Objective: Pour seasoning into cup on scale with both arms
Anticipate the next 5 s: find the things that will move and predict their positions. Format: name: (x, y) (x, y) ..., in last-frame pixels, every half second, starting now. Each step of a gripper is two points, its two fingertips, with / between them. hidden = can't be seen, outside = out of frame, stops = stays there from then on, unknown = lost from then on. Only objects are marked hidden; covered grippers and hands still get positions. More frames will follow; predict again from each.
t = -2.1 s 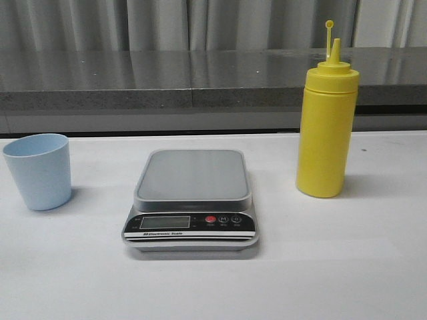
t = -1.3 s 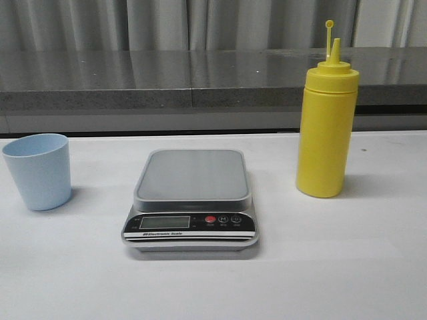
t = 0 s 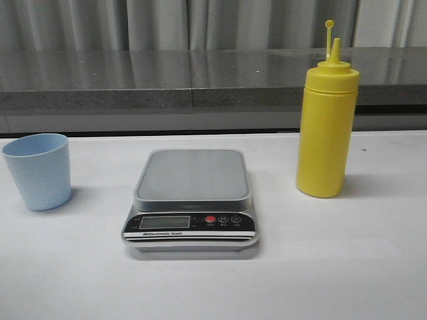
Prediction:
light blue cup: (39, 171) (39, 171) (39, 171) (43, 159) (48, 144) (91, 112) (178, 107) (187, 137) (187, 139) stops
robot's left gripper: outside outside outside/(17, 139) outside/(24, 171) (12, 170)/(15, 170) (66, 94)/(68, 93) (163, 99)/(165, 99) (167, 121)/(175, 122) (162, 107)/(184, 108) outside outside

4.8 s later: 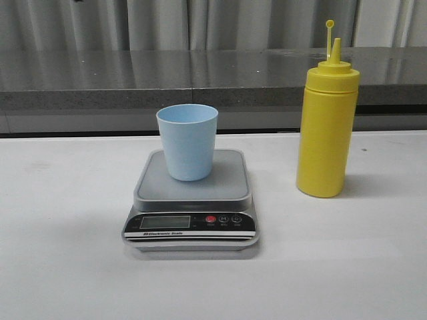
yellow squeeze bottle: (327, 127) (327, 127) (327, 127) (327, 127) (327, 127) (327, 127) (327, 127) (327, 127) (327, 127) (325, 125) (325, 113)
robot's right gripper: outside outside outside outside outside outside (377, 97)/outside (335, 125)/(384, 125) (310, 123)/(353, 123) (306, 122)/(344, 121) (307, 108)/(342, 107)

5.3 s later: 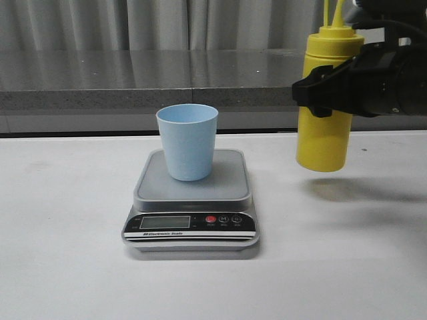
yellow squeeze bottle: (328, 96) (300, 95) (311, 95) (315, 89) (296, 74) (288, 74) (282, 76) (291, 71) (314, 72) (323, 95) (321, 118)
robot's right gripper: (309, 90)/(345, 84) (278, 102)/(305, 80) (294, 102)/(310, 70) (309, 106)/(311, 68) (286, 86)/(279, 46) (275, 95)/(260, 58) (276, 94)/(261, 57) (275, 75)/(287, 37) (296, 85)/(324, 63) (310, 93)/(346, 81) (302, 120)/(337, 113)

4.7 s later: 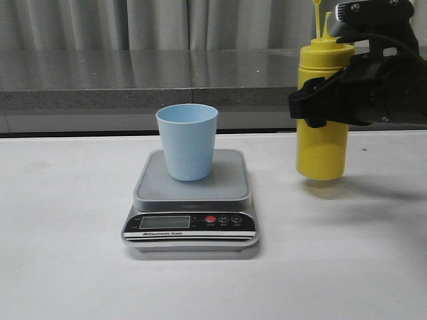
yellow squeeze bottle: (324, 106) (320, 126) (322, 127) stops
robot's right gripper: (306, 101)/(341, 92) (302, 121)/(336, 114) (302, 126)/(346, 118) (341, 110)/(386, 103) outside outside outside stops

